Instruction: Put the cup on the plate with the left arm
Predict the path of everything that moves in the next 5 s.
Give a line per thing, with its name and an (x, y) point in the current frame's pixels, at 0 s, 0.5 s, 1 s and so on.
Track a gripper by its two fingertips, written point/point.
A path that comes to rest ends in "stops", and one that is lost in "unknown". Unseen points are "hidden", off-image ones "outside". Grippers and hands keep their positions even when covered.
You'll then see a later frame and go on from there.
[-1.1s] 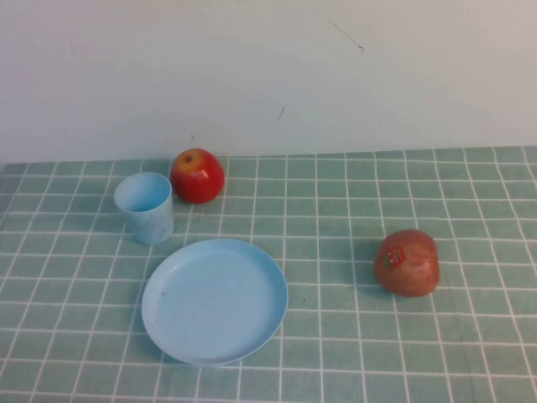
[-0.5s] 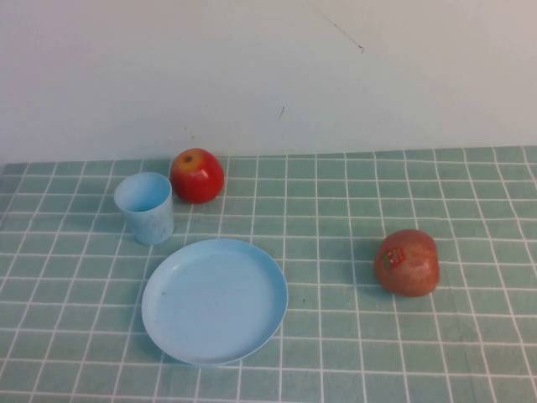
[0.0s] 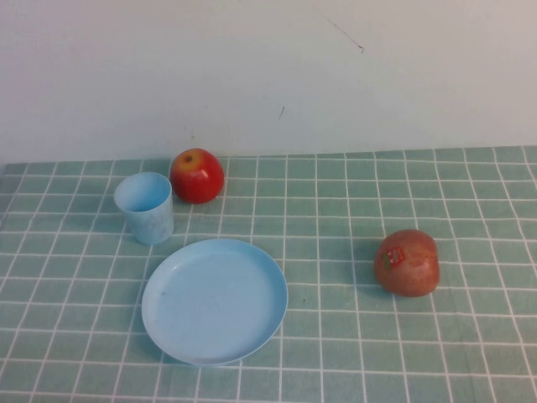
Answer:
light blue cup: (146, 207) (146, 207) (146, 207) (146, 207) (146, 207) (146, 207) (146, 207) (141, 195) (149, 158) (191, 184) (203, 267)
robot's left gripper: outside outside outside outside outside (36, 163)/(78, 155) (82, 195)/(117, 189) (118, 202)/(122, 201) (124, 146)/(126, 146) (177, 167)/(178, 168) (189, 254)/(191, 254)

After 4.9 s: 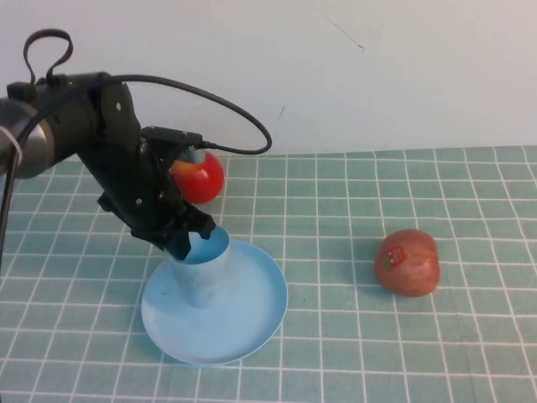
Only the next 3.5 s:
light blue cup: (201, 265) (211, 272) stops
robot's left gripper: (183, 252)/(184, 252) (183, 252)/(205, 257) (134, 115)/(135, 115) (52, 233)/(52, 233) (75, 308)/(76, 308) outside outside outside

